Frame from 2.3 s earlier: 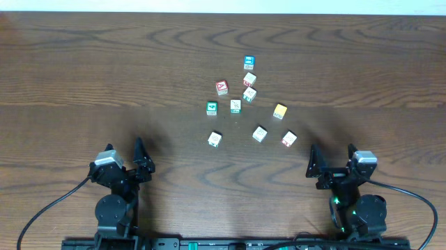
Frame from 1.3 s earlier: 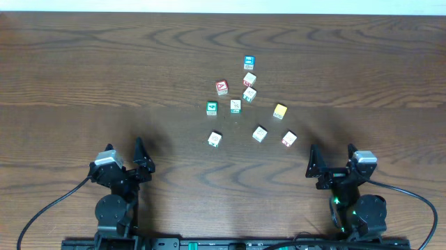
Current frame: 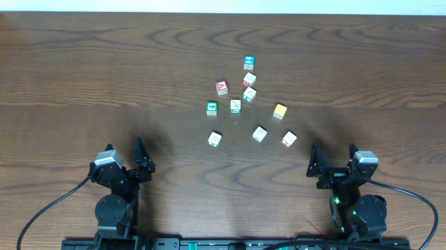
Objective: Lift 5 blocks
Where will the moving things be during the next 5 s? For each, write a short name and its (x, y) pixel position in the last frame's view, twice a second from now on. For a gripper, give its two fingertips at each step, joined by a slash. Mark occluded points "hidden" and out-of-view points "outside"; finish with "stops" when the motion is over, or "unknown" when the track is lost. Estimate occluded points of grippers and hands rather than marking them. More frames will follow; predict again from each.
robot's right gripper: (315, 144)/(349, 145) (305, 151)/(340, 143) (301, 114)/(338, 109) (293, 117)/(328, 115) (282, 132)/(313, 128) (269, 134)/(299, 143) (271, 140)/(299, 153) (277, 132)/(295, 140) (282, 132)/(290, 133) (279, 136)/(291, 137) (281, 138)/(289, 139)

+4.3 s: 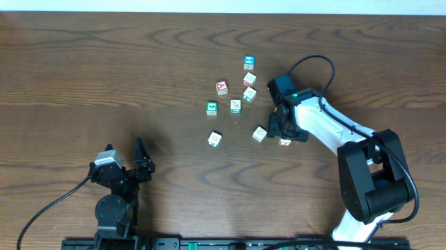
white block with red markings: (285, 140) (284, 141) (282, 142) (277, 144) stops
robot's right gripper: (275, 133)/(296, 136) (281, 138)/(289, 139) (277, 141)/(285, 141) (266, 145)/(279, 144) (259, 145)/(282, 143) (255, 136)/(280, 131) (240, 133)/(261, 128) (243, 129)/(264, 125) (250, 117)/(251, 117) (252, 124)/(252, 124) (256, 126)/(256, 126)

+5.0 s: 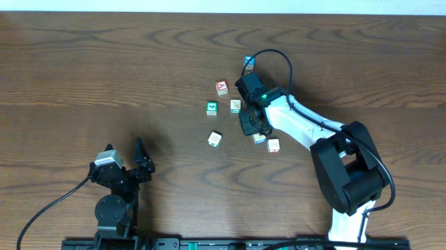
white block with blue markings: (259, 137) (260, 140) (262, 144) stops
robot's right gripper: (256, 126)/(256, 126) (260, 130)/(260, 130) (263, 133)/(263, 133) (264, 135)/(264, 135) (255, 120)/(262, 119) (258, 110)/(283, 105) (257, 91)/(286, 86) (280, 94)/(306, 100) (290, 94)/(300, 98) (298, 93)/(308, 96) (300, 101)/(300, 101)

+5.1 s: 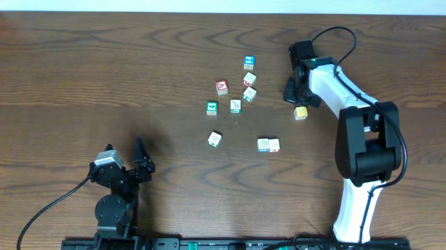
yellow block: (300, 113) (300, 117) (300, 124) (300, 127) (299, 129) (299, 130) (299, 133) (298, 136) (298, 137) stops
robot's right gripper: (300, 101)/(300, 101) (302, 108)/(302, 108) (302, 117)/(302, 117) (288, 117)/(288, 117) (306, 120)/(306, 120) (306, 124)/(306, 124) (300, 124)/(300, 124) (294, 130)/(294, 130) (290, 123)/(290, 123) (306, 130)/(306, 130) (302, 136)/(302, 136)

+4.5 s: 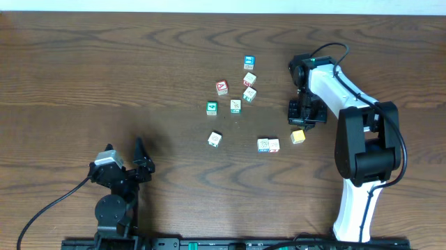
yellow block: (298, 137) (295, 139) (293, 140) (290, 138) (288, 136) (286, 138) (285, 142) stops
robot's right gripper: (306, 130)/(306, 130) (302, 136)/(302, 136) (304, 144)/(304, 144) (301, 136)/(301, 136) (298, 127)/(298, 127) (288, 132)/(288, 132) (289, 134)/(289, 134) (305, 139)/(305, 139) (298, 140)/(298, 140) (291, 138)/(291, 138) (289, 132)/(289, 132)

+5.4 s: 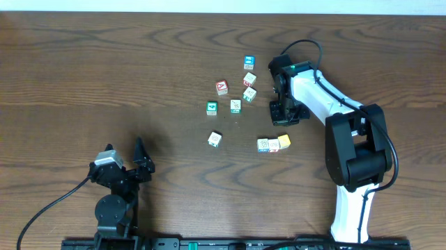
robot's right gripper: (287, 125)/(287, 125) (282, 130)/(282, 130) (281, 134)/(281, 134) (283, 136)/(283, 136) (284, 137)/(284, 137) (290, 131)/(290, 131) (306, 138)/(306, 138) (297, 140)/(297, 140) (292, 141)/(292, 141) (288, 143)/(288, 143) (292, 141)/(292, 141)

